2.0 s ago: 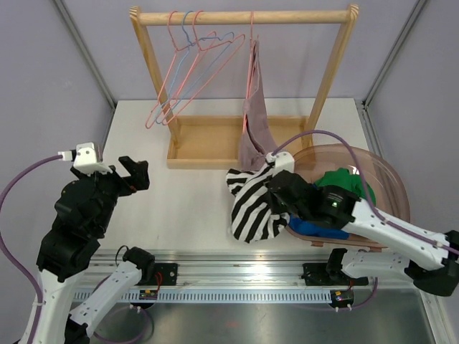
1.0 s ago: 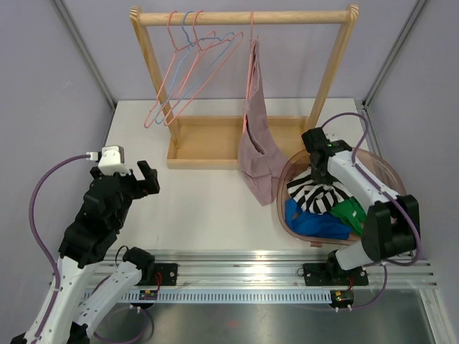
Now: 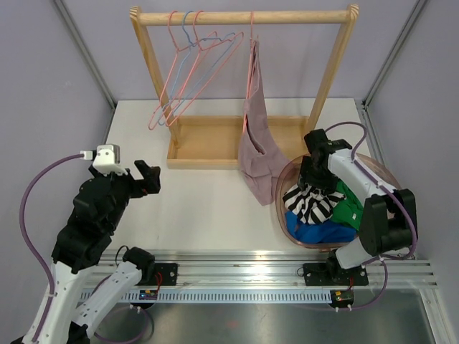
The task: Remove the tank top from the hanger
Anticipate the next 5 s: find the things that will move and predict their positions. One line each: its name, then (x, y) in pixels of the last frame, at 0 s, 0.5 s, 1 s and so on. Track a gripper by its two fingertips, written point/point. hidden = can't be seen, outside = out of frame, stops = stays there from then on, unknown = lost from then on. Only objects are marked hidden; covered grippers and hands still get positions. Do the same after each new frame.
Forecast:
mauve tank top: (260, 142) (260, 142) (260, 142) (259, 140) (258, 138) (240, 158) (219, 181) (217, 199) (219, 207) (221, 207) (227, 210)
pink wire hanger: (250, 75) (250, 75) (250, 75) (248, 74) (248, 73) (223, 104) (195, 138) (192, 173) (194, 192) (195, 182) (202, 151)
robot's left gripper: (130, 169)/(158, 167) (159, 112)/(188, 115) (223, 80)/(254, 85) (237, 77)/(254, 80) (245, 76)/(245, 76) (228, 69)/(228, 69) (191, 139)/(191, 139) (192, 184)/(192, 184) (195, 195)/(195, 195) (189, 197)/(189, 198) (185, 191)/(186, 191)
robot's right gripper: (304, 190)/(325, 194) (316, 160)/(344, 169) (310, 172)/(334, 177) (303, 181)/(325, 184) (303, 183)/(325, 186) (301, 182)/(322, 184) (278, 163)/(288, 166) (231, 168)/(245, 165) (222, 169)/(230, 166) (241, 161)/(241, 161) (239, 168)/(239, 168)

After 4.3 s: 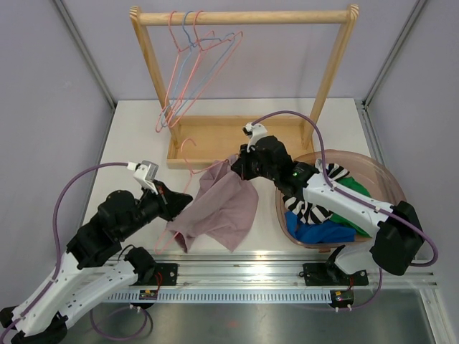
mauve tank top: (219, 206) (225, 209) (231, 213) (236, 216) (232, 216) (231, 216) (231, 216) (230, 216) (227, 216) (239, 209) (286, 182)
pink wire hanger: (192, 193) (199, 161) (206, 130) (208, 99) (211, 101) (215, 92) (219, 80) (226, 72) stops
robot's left gripper: (191, 196)/(192, 196) (185, 198)/(185, 198) (205, 160)/(205, 160) (206, 124)/(206, 124) (209, 117)/(209, 117) (222, 80)/(222, 80) (218, 71)/(219, 71) (203, 82)/(232, 80) (155, 100)/(183, 102) (138, 153)/(166, 154) (125, 183)/(155, 179)
robot's right gripper: (234, 167)/(234, 167) (243, 158)/(243, 158) (239, 169)/(239, 169) (227, 184)/(228, 184) (233, 186)/(256, 181) (243, 188)/(267, 184) (245, 198)/(268, 193) (236, 210)/(259, 204) (229, 224)/(251, 215) (239, 213)/(240, 213) (279, 175)/(280, 175)

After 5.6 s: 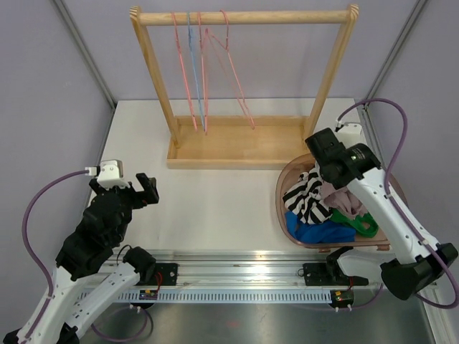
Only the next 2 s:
mauve tank top: (340, 191) (338, 197) (337, 201) stops
robot's left gripper: (124, 182)/(154, 178) (120, 182)/(150, 177) (113, 183)/(142, 175) (119, 185)/(148, 180) (121, 185)/(150, 180)
robot's right gripper: (339, 174)/(357, 177) (328, 169)/(359, 175) (334, 170)/(366, 174) (336, 176)/(369, 179) (333, 178)/(365, 180)

